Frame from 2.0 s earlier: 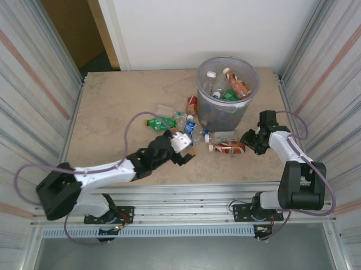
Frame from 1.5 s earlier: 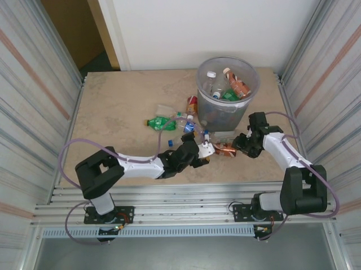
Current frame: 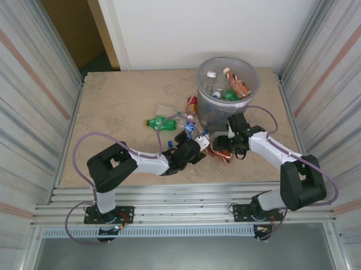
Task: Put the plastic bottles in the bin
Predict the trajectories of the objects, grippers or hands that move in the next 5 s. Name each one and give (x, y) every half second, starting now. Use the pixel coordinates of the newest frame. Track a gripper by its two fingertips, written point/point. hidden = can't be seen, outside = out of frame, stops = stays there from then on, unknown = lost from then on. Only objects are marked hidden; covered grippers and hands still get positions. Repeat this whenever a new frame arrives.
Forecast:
brown-labelled bottle with cream cap: (218, 153) (215, 156) (212, 158) (212, 158) (210, 121) (220, 90) (224, 68) (215, 73) (212, 79) (211, 84) (211, 85)
robot's left gripper: (188, 134)/(200, 148) (186, 134)/(199, 148) (166, 134)/(184, 144) (152, 133)/(172, 139) (141, 129)/(163, 132) (138, 129)/(160, 131) (138, 130)/(160, 132) stops
robot's right gripper: (216, 147)/(231, 149) (209, 157)/(224, 157) (206, 163)/(220, 161) (206, 162)/(216, 160) (204, 126)/(215, 124) (228, 80)/(240, 82) (216, 72)/(226, 74) (205, 78)/(215, 80) (203, 83)/(217, 85) (209, 82)/(216, 83) (210, 83)/(217, 83)

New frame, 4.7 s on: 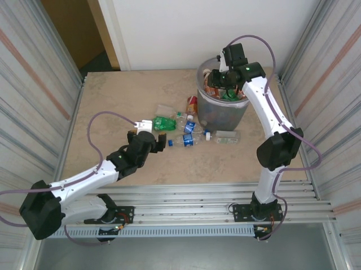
clear bottle with blue label: (186, 141) (186, 141) (186, 141) (186, 141) (186, 141) (186, 141) (187, 141) (187, 143) (188, 142) (185, 132) (178, 112)
robot's left gripper: (140, 131)/(161, 134) (140, 131)/(161, 134) (140, 132)/(161, 135) (142, 130)/(163, 134) (168, 128)/(182, 140) (181, 131)/(190, 144) (182, 137)/(189, 146) (184, 138)/(189, 147) (183, 144)/(188, 151) (181, 138)/(187, 145) (174, 116)/(182, 122)
robot's right gripper: (210, 82)/(216, 83) (210, 83)/(217, 83) (205, 83)/(215, 82) (206, 75)/(222, 74) (230, 79)/(254, 80) (242, 80)/(265, 83) (241, 81)/(263, 85) (239, 81)/(261, 85) (238, 81)/(260, 85) (234, 87)/(255, 91) (202, 97)/(219, 97)

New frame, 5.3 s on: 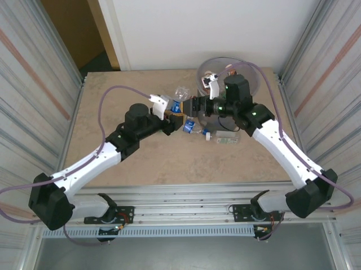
clear bottle with blue label: (177, 105) (179, 105) (204, 81) (224, 61) (221, 68) (220, 71) (221, 73) (222, 80) stops
robot's left gripper: (177, 109)/(184, 115) (180, 110)/(187, 116) (167, 102)/(183, 116) (163, 109)/(179, 121) (161, 110)/(179, 121) (162, 110)/(179, 121) (162, 111)/(179, 122) (162, 112)/(179, 123) (160, 112)/(177, 121) (153, 112)/(172, 118) (148, 109)/(167, 113)
robot's right gripper: (181, 105)/(195, 102) (174, 103)/(181, 102) (198, 73)/(207, 75) (224, 53)/(231, 59) (218, 59)/(226, 69) (222, 62)/(233, 70) (229, 50)/(238, 54) (219, 68)/(228, 71) (222, 60)/(231, 62) (223, 84)/(230, 85) (221, 83)/(230, 84)

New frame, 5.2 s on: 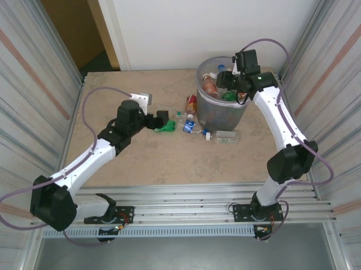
green bottle with yellow cap: (161, 124) (161, 124) (161, 124) (161, 124) (163, 128) (165, 132) (166, 135) (168, 126) (168, 110) (170, 104) (171, 104)
robot's left gripper: (147, 109)/(166, 112) (150, 106)/(167, 113) (146, 111)/(160, 122) (152, 118)/(162, 129) (155, 125)/(165, 137) (158, 133)/(167, 144) (159, 135)/(166, 143) (157, 131)/(165, 139) (163, 114)/(172, 119) (167, 112)/(176, 117) (169, 112)/(177, 117)
robot's right gripper: (221, 81)/(232, 83) (231, 83)/(252, 87) (247, 90)/(269, 97) (249, 90)/(271, 99) (248, 90)/(270, 99) (248, 90)/(270, 98) (248, 90)/(269, 98) (241, 95)/(262, 102) (194, 106)/(211, 107) (167, 105)/(180, 105) (167, 106)/(172, 105)

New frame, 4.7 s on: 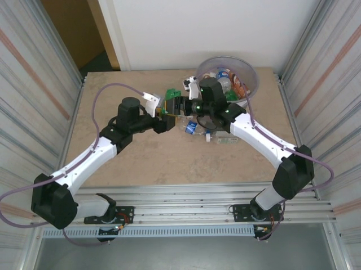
green bottle with yellow cap: (170, 104) (171, 103) (206, 79) (243, 61) (241, 83) (237, 85) (234, 86) stops
robot's left gripper: (169, 112)/(177, 117) (168, 111)/(178, 118) (154, 105)/(169, 117) (148, 109)/(166, 118) (151, 113)/(168, 120) (151, 113)/(168, 120) (153, 115)/(169, 121) (153, 115)/(169, 121) (147, 114)/(164, 117) (138, 118)/(155, 116) (139, 120)/(154, 117)
robot's right gripper: (165, 105)/(175, 104) (168, 106)/(174, 105) (203, 78)/(210, 78) (240, 59)/(249, 60) (237, 77)/(247, 78) (233, 75)/(245, 77) (232, 72)/(239, 73) (230, 71)/(243, 73) (241, 98)/(261, 105) (221, 141)/(237, 153) (208, 133)/(223, 147)

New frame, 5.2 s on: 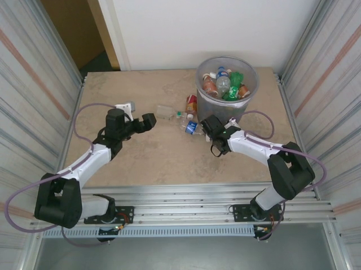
clear bottle with blue label: (223, 82) (223, 82) (223, 82) (223, 82) (223, 82) (223, 82) (223, 82) (223, 82) (222, 81) (219, 78) (213, 73)
clear square bottle with white cap: (224, 137) (223, 136) (230, 136) (236, 136) (238, 136) (240, 134) (242, 109) (245, 83) (247, 67) (246, 72) (244, 76)
robot's right gripper: (211, 129)/(224, 143) (214, 131)/(227, 144) (221, 138)/(229, 145) (227, 138)/(237, 145) (230, 134)/(239, 141) (236, 132)/(242, 136) (260, 100)/(268, 103) (249, 65)/(257, 65) (244, 66)/(252, 65) (242, 71)/(249, 70) (234, 75)/(250, 71)

